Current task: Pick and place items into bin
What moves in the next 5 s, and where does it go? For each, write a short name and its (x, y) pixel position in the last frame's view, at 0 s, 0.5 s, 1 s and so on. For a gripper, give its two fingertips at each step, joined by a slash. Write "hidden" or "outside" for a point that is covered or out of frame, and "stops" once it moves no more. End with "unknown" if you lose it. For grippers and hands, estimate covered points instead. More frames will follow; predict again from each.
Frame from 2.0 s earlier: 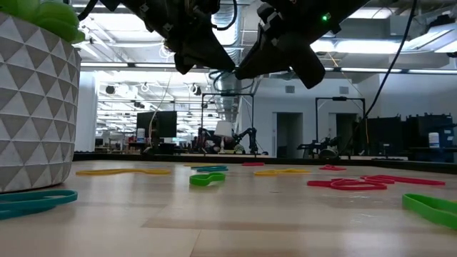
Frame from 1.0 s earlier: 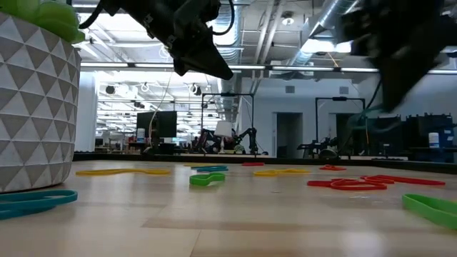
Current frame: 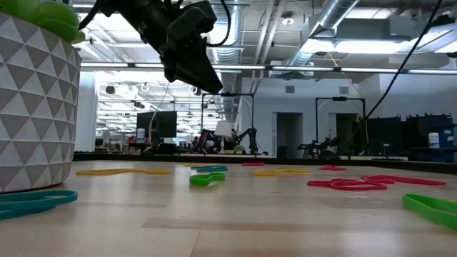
blue rubber band: (210, 168) (210, 168) (210, 168) (210, 168) (210, 168) (210, 168) (210, 168) (210, 168) (212, 166) (225, 150) (234, 135)
robot's left gripper: (218, 92)/(221, 90) (218, 92)/(221, 89) (219, 91)/(221, 89) (219, 91)/(221, 90) (219, 91)/(221, 90) (214, 96)/(216, 96) (212, 121)/(216, 120) (219, 167)/(223, 167) (216, 171)/(216, 171) (240, 116)/(240, 116) (233, 102)/(233, 102)
robot's right gripper: outside outside outside outside outside (432, 76)/(429, 79) (337, 74)/(339, 75) (332, 77)/(334, 77) (331, 77)/(334, 78) (311, 83)/(313, 83) (270, 86)/(270, 87)

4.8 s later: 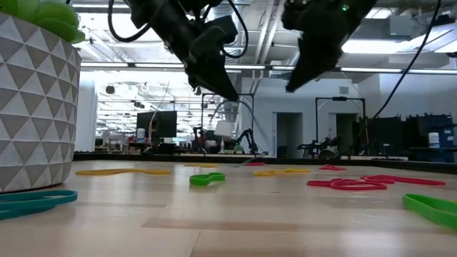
blue rubber band: (237, 133) (230, 137) (224, 137) (281, 105) (338, 72) hidden hidden hidden hidden hidden hidden
robot's left gripper: (235, 101)/(235, 101) (233, 102)/(233, 102) (233, 102)/(233, 102) (231, 104)/(231, 104) (221, 119)/(222, 119) (217, 123)/(219, 124) (218, 124)/(219, 124) (216, 121)/(215, 118) (132, 104)/(114, 93) (169, 58)/(150, 44) (139, 132)/(109, 123)
robot's right gripper: (286, 90)/(287, 90) (259, 90)/(260, 92) (230, 129)/(234, 128) (248, 136)/(248, 136) (328, 75)/(328, 75) outside outside outside (434, 25)/(419, 34) (417, 117)/(405, 112) (396, 120)/(388, 116)

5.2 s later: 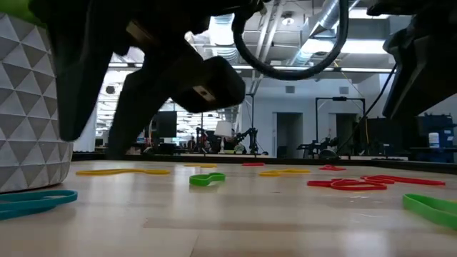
blue rubber band: (33, 203) (28, 203) (24, 202) (23, 201) (23, 201) (72, 177) (154, 138) (236, 99) (265, 91) (258, 106) (259, 121)
robot's left gripper: (102, 151)/(61, 136) (127, 176)/(96, 173) (91, 195)/(57, 199) (79, 180)/(44, 182) (42, 188)/(2, 193) (48, 193)/(45, 194) (239, 69)/(239, 69) (265, 71)/(265, 71) (274, 66)/(274, 66) stops
robot's right gripper: (396, 120)/(388, 116) (408, 114)/(397, 112) (407, 109)/(395, 109) (407, 109)/(395, 108) (407, 109)/(395, 108) (409, 109)/(397, 109) (366, 138)/(364, 135) (330, 71)/(327, 72) (294, 58)/(294, 65) (286, 65)/(287, 68) (277, 65)/(279, 68)

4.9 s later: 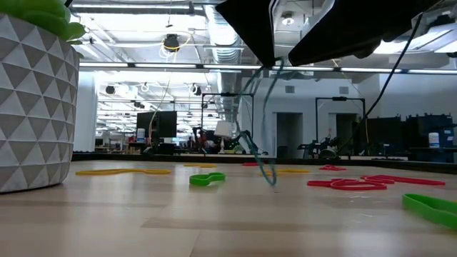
blue rubber band: (259, 121) (259, 120) (265, 113) (273, 105) (282, 97) (299, 91) (318, 85) (337, 80) (361, 71) hidden hidden
robot's left gripper: (274, 63)/(274, 63) (275, 61)/(275, 61) (283, 57)/(283, 57) (278, 54)/(278, 54) (281, 39)/(281, 39) outside outside outside outside (251, 18)/(253, 23) (245, 20)/(247, 24)
robot's right gripper: (279, 68)/(280, 70) (271, 64)/(275, 67) (270, 65)/(274, 68) (276, 66)/(279, 68) (335, 25)/(331, 31) (332, 12)/(332, 19) (318, 10)/(319, 17) (311, 25)/(311, 28) (324, 35)/(324, 35) outside outside

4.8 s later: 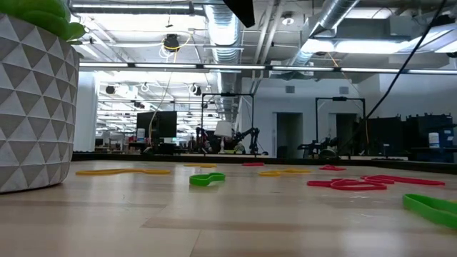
robot's left gripper: (246, 19)/(248, 24) (245, 20)/(247, 24) (245, 20)/(247, 24) (245, 20)/(247, 24) (245, 20)/(247, 25) (241, 21)/(242, 25) (236, 22)/(237, 27) outside outside (204, 50)/(206, 50) (215, 103)/(219, 102)
robot's right gripper: outside outside outside outside outside outside outside outside outside outside (313, 23)/(310, 27)

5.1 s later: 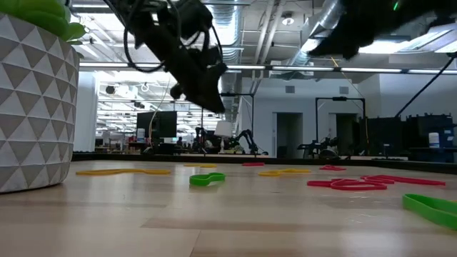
yellow rubber band: (200, 166) (200, 166) (200, 166) (210, 162) (227, 155) (246, 141) (252, 138) (237, 146) (247, 138) (255, 134) (255, 133)
robot's left gripper: (218, 112)/(222, 112) (215, 131)/(221, 131) (215, 157)/(221, 158) (209, 166)/(215, 167) (233, 159)/(233, 159) (253, 108)/(253, 108) (255, 105)/(255, 105) (235, 121)/(235, 121) (254, 103)/(254, 103) (258, 97)/(258, 97) (255, 100)/(255, 100)
robot's right gripper: (307, 55)/(306, 57) (309, 124)/(310, 124) (305, 146)/(306, 144) (294, 130)/(296, 130) (290, 126)/(290, 126) (270, 101)/(268, 103) (241, 122)/(243, 122) (259, 111)/(259, 111) (275, 72)/(276, 72) (249, 110)/(252, 107) (258, 110)/(258, 109)

